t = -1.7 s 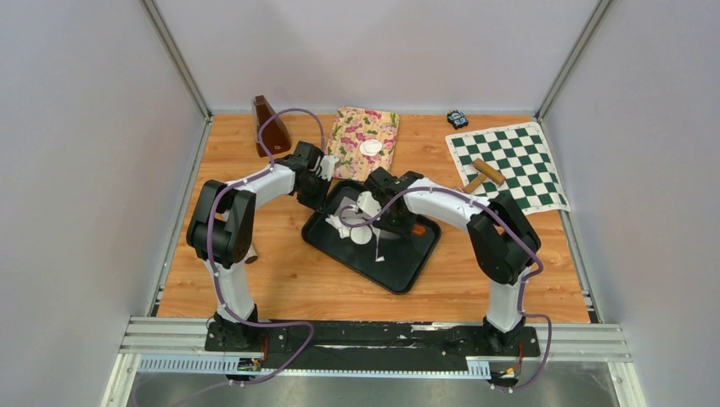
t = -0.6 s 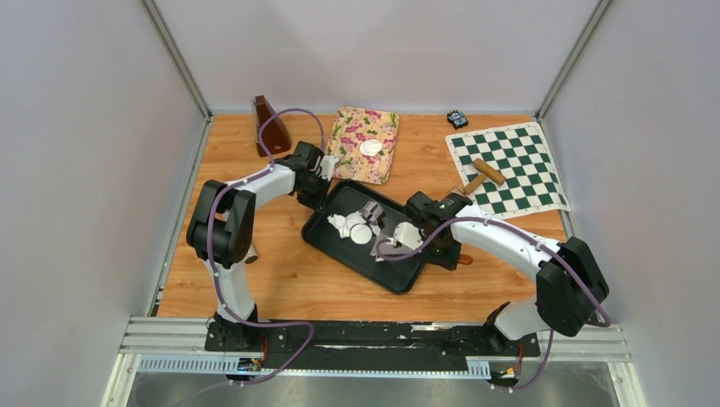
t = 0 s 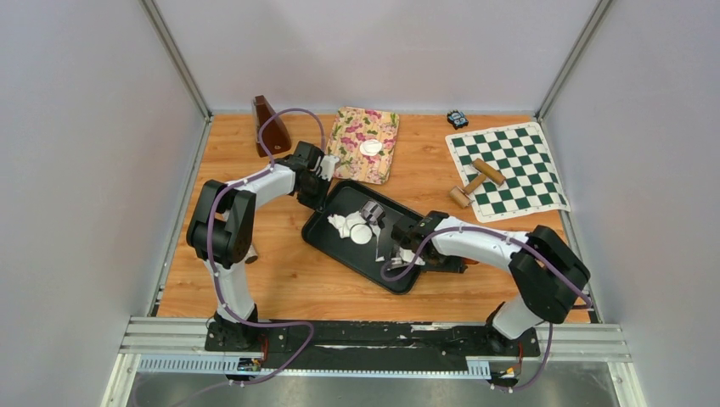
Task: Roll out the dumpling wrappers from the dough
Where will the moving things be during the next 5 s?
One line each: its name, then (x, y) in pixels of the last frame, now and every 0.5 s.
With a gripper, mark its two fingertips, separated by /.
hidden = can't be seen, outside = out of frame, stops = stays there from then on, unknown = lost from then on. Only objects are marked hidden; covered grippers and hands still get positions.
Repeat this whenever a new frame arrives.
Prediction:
metal scraper with orange handle: (430, 257) (424, 253) (411, 262) (409, 275) (416, 272) (414, 257) (405, 240) (394, 225) (383, 209) (387, 211) (405, 226)
metal ring cutter: (371, 211) (371, 211) (371, 211) (371, 211) (371, 211) (371, 211) (365, 210) (355, 207) (345, 204) stops
robot's right gripper: (465, 267)/(466, 259) (462, 264)/(462, 256) (437, 270)/(438, 262) (442, 299)/(443, 293) (446, 296)/(447, 290) (442, 278)/(444, 272) (442, 261)/(444, 256) (440, 249)/(442, 243) (415, 230)/(417, 224) (419, 236)/(421, 230) (446, 249)/(448, 242)

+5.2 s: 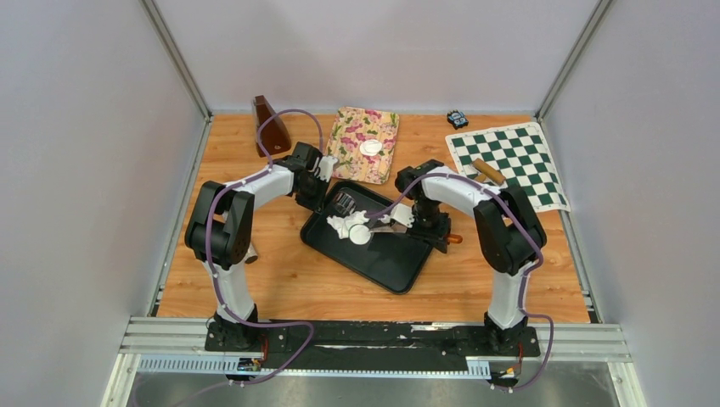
metal scraper with orange handle: (413, 234) (401, 232) (393, 229) (402, 222) (412, 226) (405, 227) (399, 223) (392, 219) (381, 219) (379, 218) (405, 218)
robot's right gripper: (445, 252)/(447, 245) (436, 249)/(437, 243) (422, 244)/(423, 238) (434, 239)/(435, 232) (446, 240)/(447, 233) (442, 237)/(442, 230) (435, 230)/(436, 223) (422, 225)/(422, 218) (410, 228)/(410, 221) (409, 224)/(409, 217) (439, 229)/(440, 223)

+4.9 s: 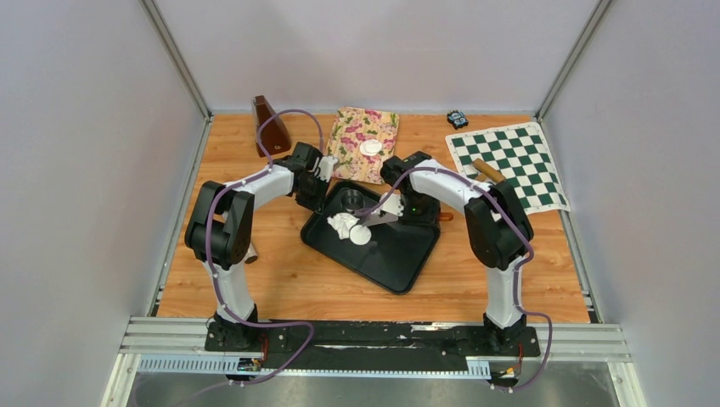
metal scraper with orange handle: (405, 218) (403, 218) (391, 223) (381, 223) (372, 222) (363, 226) (370, 223) (369, 219) (372, 217) (376, 200) (385, 189)
crumpled white dough scrap: (342, 224) (342, 224) (341, 224) (339, 224) (331, 224) (318, 230) (325, 223) (325, 216) (329, 212) (336, 189) (343, 172)
robot's left gripper: (321, 212)/(321, 212) (321, 212)/(321, 212) (321, 212)/(321, 212) (321, 212)/(321, 212) (321, 212)/(321, 212) (321, 212)/(321, 212) (321, 210)/(322, 210) (319, 202)/(324, 204) (311, 192)/(319, 195) (313, 204)/(320, 206) (313, 206)/(320, 209)
robot's right gripper: (439, 229)/(439, 222) (436, 229)/(437, 222) (424, 231)/(424, 224) (414, 230)/(414, 223) (400, 229)/(400, 222) (393, 230)/(392, 223) (399, 230)/(398, 223) (397, 227)/(397, 220) (401, 226)/(402, 219) (402, 214)/(403, 207) (415, 204)/(417, 197)

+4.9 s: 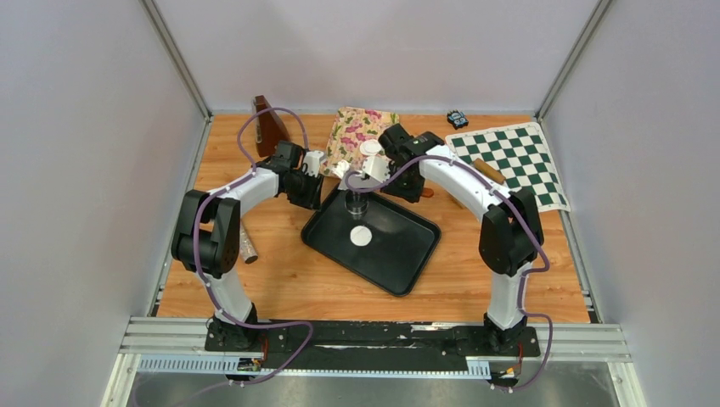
metal scraper with orange handle: (385, 188) (386, 200) (391, 207) (401, 209) (401, 208) (401, 210) (404, 212) (422, 223) (411, 214) (396, 217) (412, 231)
crumpled white dough scrap: (343, 170) (343, 184) (347, 193) (358, 197) (358, 196) (357, 196) (359, 197) (360, 198) (356, 196) (340, 197) (339, 200)
metal ring cutter: (357, 205) (356, 206) (357, 208) (362, 210) (365, 211) (366, 211) (366, 211) (367, 211) (362, 207) (344, 210) (344, 213)
robot's left gripper: (313, 206)/(320, 208) (316, 211)/(320, 212) (320, 213)/(320, 213) (320, 213)/(320, 213) (320, 213)/(320, 213) (320, 213)/(320, 213) (320, 213)/(320, 213) (320, 213)/(320, 213) (318, 212)/(318, 212) (315, 223)/(315, 223) (317, 228)/(317, 228)
robot's right gripper: (412, 201)/(413, 194) (420, 218)/(421, 212) (410, 227)/(412, 221) (426, 229)/(428, 223) (423, 227)/(425, 222) (424, 232)/(426, 227) (420, 226)/(422, 222) (449, 246)/(451, 241) (437, 233)/(439, 228) (421, 231)/(422, 225) (452, 234)/(453, 226)

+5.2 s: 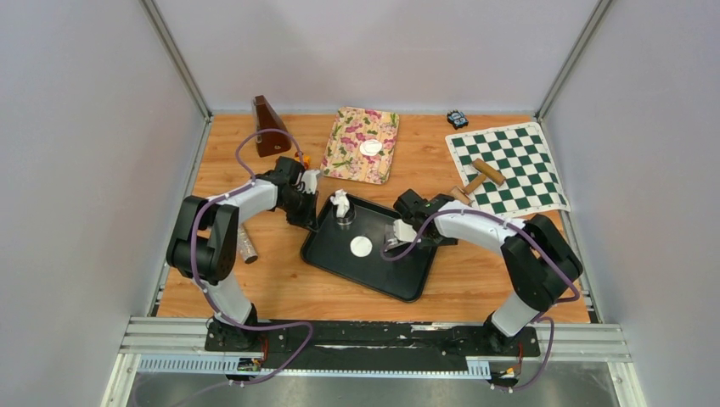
metal scraper with orange handle: (421, 238) (414, 248) (413, 247) (411, 244) (405, 234) (401, 209) (388, 193) (387, 187) (384, 178) (384, 178) (396, 190)
robot's left gripper: (317, 230)/(317, 230) (317, 230)/(317, 230) (317, 230)/(317, 230) (317, 230)/(317, 230) (308, 226)/(328, 228) (308, 200)/(329, 205) (348, 166)/(360, 168) (367, 175)/(367, 175) (360, 169)/(360, 169) stops
robot's right gripper: (456, 237)/(455, 229) (447, 244)/(446, 236) (450, 245)/(448, 237) (452, 236)/(451, 228) (447, 235)/(446, 227) (445, 214)/(445, 205) (424, 193)/(426, 185) (421, 195)/(424, 186) (422, 192)/(435, 162) (411, 205)/(415, 177) (409, 189)/(410, 181)

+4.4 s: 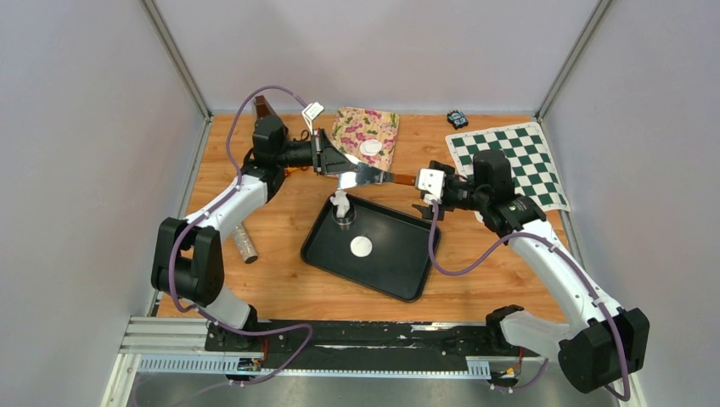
metal scraper with orange handle: (382, 177) (395, 189) (407, 201) (424, 223) (419, 230) (415, 238) (412, 241) (410, 241) (409, 242) (409, 246) (411, 248)
robot's left gripper: (359, 168)/(359, 168) (359, 169)/(359, 169) (337, 161)/(342, 158) (296, 188)/(315, 189) (302, 213)/(317, 218) (309, 224)/(319, 228) (318, 228)/(318, 228) stops
robot's right gripper: (412, 205)/(416, 177) (409, 190)/(410, 183) (418, 192)/(420, 183) (458, 238)/(459, 230) (456, 251)/(457, 243) (443, 253)/(443, 245) (437, 250)/(438, 242) (435, 252)/(437, 245) (436, 255)/(437, 247) (436, 257)/(437, 249) (437, 261)/(439, 253)

